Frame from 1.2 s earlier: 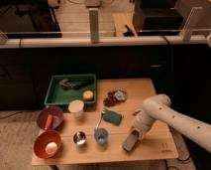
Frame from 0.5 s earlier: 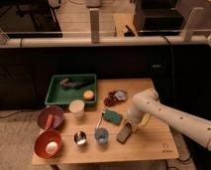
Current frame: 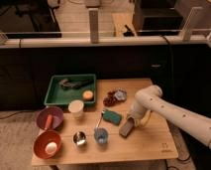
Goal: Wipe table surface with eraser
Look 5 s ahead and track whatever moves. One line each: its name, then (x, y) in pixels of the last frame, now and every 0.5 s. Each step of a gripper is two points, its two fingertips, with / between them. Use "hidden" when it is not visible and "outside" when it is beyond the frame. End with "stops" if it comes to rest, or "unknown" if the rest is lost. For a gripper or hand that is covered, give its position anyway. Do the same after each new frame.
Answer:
gray eraser: (127, 128) (134, 123) (143, 133) (137, 139) (129, 137) (126, 127) (134, 125) (139, 135) (137, 141) (128, 144) (128, 144)
robot's right gripper: (129, 120)/(128, 119) (137, 114)/(136, 113) (147, 126)/(145, 125) (144, 132)/(143, 131) (129, 128)/(128, 127) (126, 117)/(125, 117) (137, 116)/(136, 115) (146, 128)/(145, 127) (138, 133)/(136, 132) (129, 134)/(127, 134) (129, 135)/(128, 134)

